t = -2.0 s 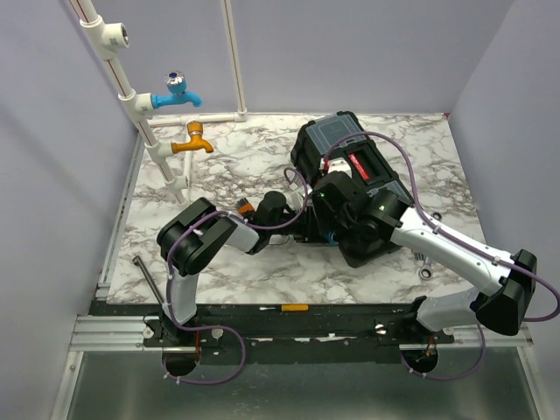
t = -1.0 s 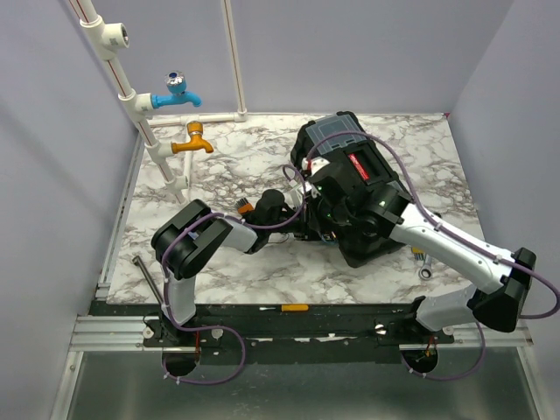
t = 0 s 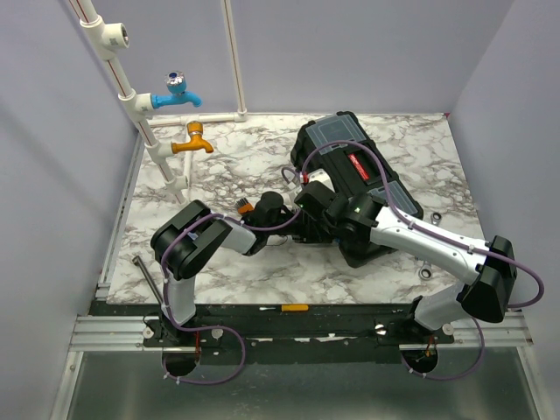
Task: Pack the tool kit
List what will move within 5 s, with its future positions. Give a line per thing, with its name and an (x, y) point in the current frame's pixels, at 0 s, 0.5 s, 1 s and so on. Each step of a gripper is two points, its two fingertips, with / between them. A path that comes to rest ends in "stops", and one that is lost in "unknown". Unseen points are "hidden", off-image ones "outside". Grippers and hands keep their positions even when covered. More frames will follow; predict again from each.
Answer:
robot's right gripper: (327, 228)/(327, 228) (336, 222)/(336, 222) (338, 216)/(338, 216) (339, 214)/(341, 213) (338, 214)/(344, 211) (341, 212)/(348, 210) (339, 216)/(346, 213) (342, 226)/(348, 224) (337, 212)/(349, 208) (385, 157)/(419, 166) (380, 170)/(403, 185)

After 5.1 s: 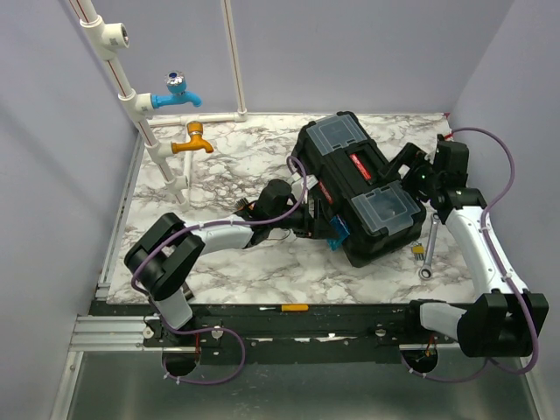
robot's left gripper: (328, 234)/(339, 235) (330, 233)/(341, 232) (334, 232)/(344, 228) (337, 230)/(348, 227) (298, 219)/(317, 217) (260, 219)/(284, 219) (235, 219)/(261, 216) (212, 226)/(237, 217) (208, 230)/(232, 221) (211, 230)/(236, 223) (213, 229)/(238, 222)
robot's right gripper: (380, 170)/(402, 185) (379, 168)/(400, 180) (381, 168)/(402, 177) (383, 171)/(405, 180) (386, 162)/(410, 175) (330, 163)/(359, 165) (274, 212)/(302, 198) (286, 219)/(302, 197) (292, 213)/(295, 192) (310, 208)/(308, 185) (302, 189)/(297, 169)

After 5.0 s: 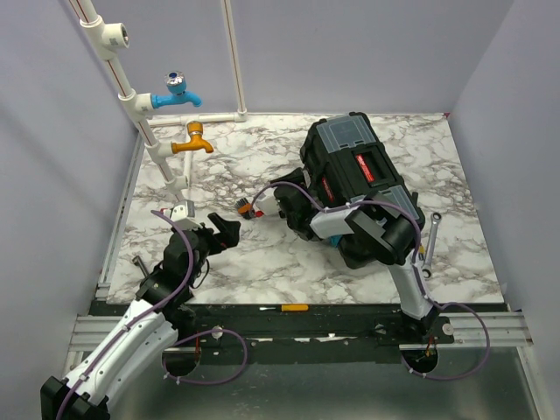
robot's left gripper: (213, 229)/(238, 222) (216, 228)/(241, 223) (220, 228)/(245, 223) (222, 229)/(247, 224) (235, 231)/(259, 227) (268, 218)/(288, 211) (292, 203)/(302, 192) (301, 190)/(302, 181) (302, 177)/(301, 167) (302, 174)/(300, 165) (302, 170)/(301, 161)
robot's right gripper: (303, 189)/(297, 169) (300, 181)/(293, 163) (292, 169)/(290, 156) (291, 163)/(294, 150) (297, 153)/(303, 141) (301, 155)/(307, 144) (301, 156)/(307, 144) (301, 158)/(307, 146) (301, 158)/(308, 147) (298, 156)/(306, 145) (288, 141)/(308, 126)

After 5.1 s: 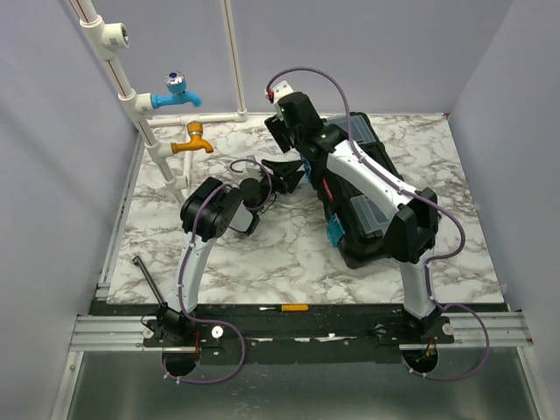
robot's left gripper: (302, 170)/(301, 161) (302, 169)/(301, 162) (302, 168)/(301, 163) (300, 172)/(299, 164) (297, 182)/(296, 171) (296, 175)/(296, 174) (296, 177)/(296, 175) (301, 168)/(300, 160) (303, 167)/(302, 161) (302, 169)/(301, 164) (304, 163)/(303, 159)
robot's right gripper: (286, 136)/(309, 123) (290, 153)/(305, 147) (297, 161)/(308, 157) (304, 159)/(304, 159) (302, 159)/(303, 159) (302, 157)/(302, 156) (306, 149)/(306, 149) (312, 145)/(315, 145) (312, 146)/(312, 146) (310, 147)/(311, 147) (311, 145)/(316, 146)

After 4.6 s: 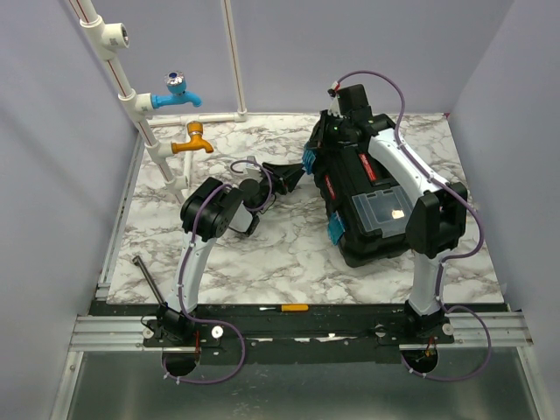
robot's left gripper: (302, 169)/(301, 164) (305, 162)/(304, 158) (305, 162)/(304, 157) (305, 162)/(304, 157) (305, 162)/(304, 158) (305, 165)/(303, 156) (307, 160)/(305, 151) (308, 160)/(307, 153) (308, 161)/(307, 153) (304, 171)/(303, 162) (296, 180)/(296, 169)
robot's right gripper: (311, 147)/(311, 147) (312, 143)/(319, 144) (308, 143)/(323, 143) (292, 151)/(292, 151) (310, 153)/(311, 153) (316, 151)/(316, 151) (317, 146)/(321, 146) (319, 147)/(324, 146) (315, 152)/(321, 151) stops

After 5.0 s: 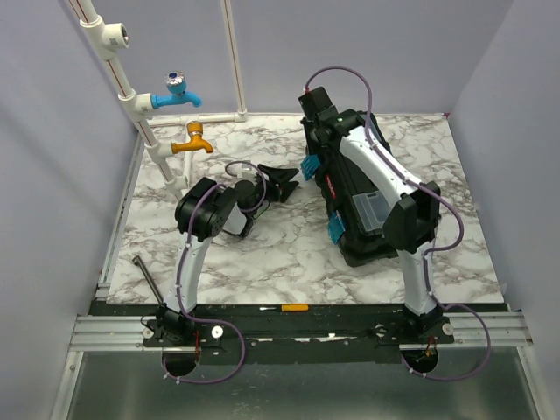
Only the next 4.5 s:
robot's left gripper: (296, 180)/(296, 169) (294, 173)/(294, 173) (296, 170)/(296, 170) (297, 168)/(297, 168) (297, 177)/(297, 177) (296, 179)/(296, 179) (296, 178)/(296, 178) (296, 177)/(296, 177) (296, 177)/(296, 177) (300, 176)/(300, 176)
robot's right gripper: (315, 150)/(320, 149) (370, 103)/(391, 106) (389, 128)/(414, 136) (384, 145)/(407, 158) (379, 148)/(400, 162) (378, 153)/(399, 168) (378, 153)/(398, 168) (376, 152)/(397, 166) stops

